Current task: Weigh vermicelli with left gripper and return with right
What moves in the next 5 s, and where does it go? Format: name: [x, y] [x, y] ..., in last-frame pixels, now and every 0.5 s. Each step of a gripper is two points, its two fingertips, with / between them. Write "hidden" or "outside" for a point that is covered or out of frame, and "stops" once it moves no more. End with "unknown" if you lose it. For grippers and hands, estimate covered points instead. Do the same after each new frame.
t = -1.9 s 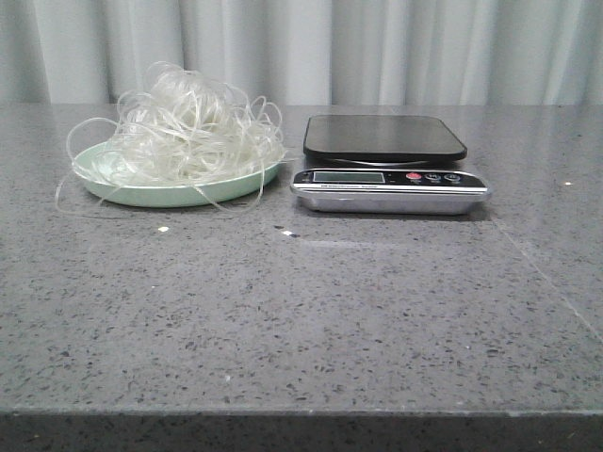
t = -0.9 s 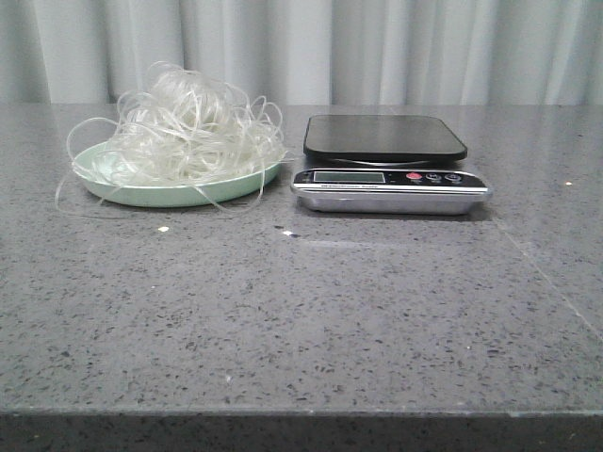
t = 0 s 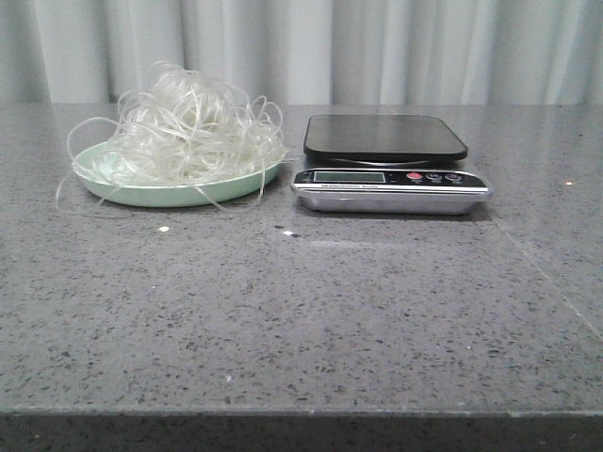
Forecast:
white vermicelli bundle: [188, 136] [188, 136] [188, 136] [188, 136] [189, 143] [252, 51] [384, 50] [388, 105] [391, 102] stops
left gripper: outside outside outside [154, 93]/[234, 105] [168, 123]/[214, 129] [231, 14]/[264, 18] outside [350, 74]/[403, 76] outside outside outside

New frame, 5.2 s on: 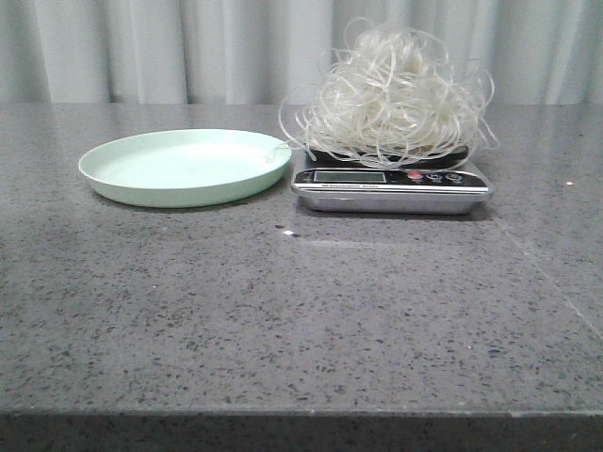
white vermicelli bundle: [393, 100] [393, 100] [393, 100] [393, 100] [393, 100] [393, 100] [393, 100] [393, 104] [358, 100] [266, 74] [188, 65]

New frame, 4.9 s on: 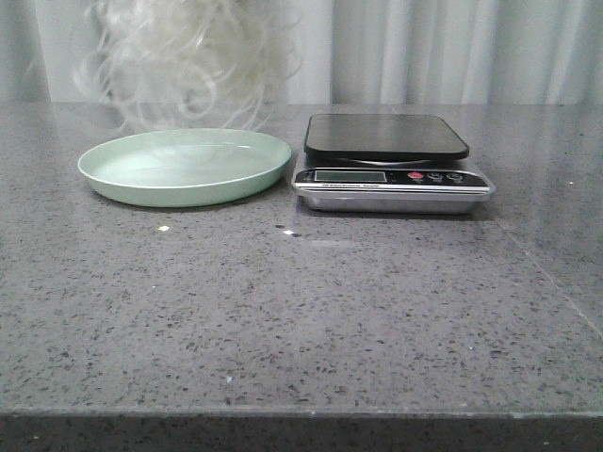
white vermicelli bundle: [190, 53] [176, 126] [173, 138] stops

